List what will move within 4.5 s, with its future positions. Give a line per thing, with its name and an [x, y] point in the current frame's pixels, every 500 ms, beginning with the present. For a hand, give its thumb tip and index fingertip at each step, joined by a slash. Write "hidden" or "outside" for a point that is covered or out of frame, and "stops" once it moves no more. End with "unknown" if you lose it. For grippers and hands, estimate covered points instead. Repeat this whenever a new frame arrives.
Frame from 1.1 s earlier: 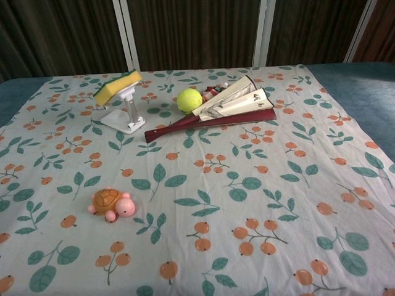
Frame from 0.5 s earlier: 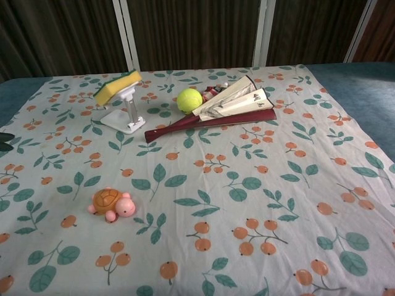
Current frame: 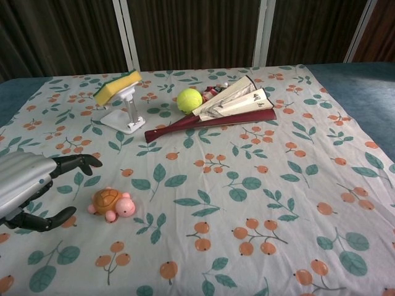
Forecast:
silver and black robot hand: [75, 208]/[102, 165] [106, 212]/[123, 188] [110, 203]/[114, 192] [110, 203]/[114, 193] [109, 211]/[125, 185] [106, 215]/[126, 184] [106, 210]/[116, 189] [106, 207]/[118, 176] [103, 212]/[131, 155] outside

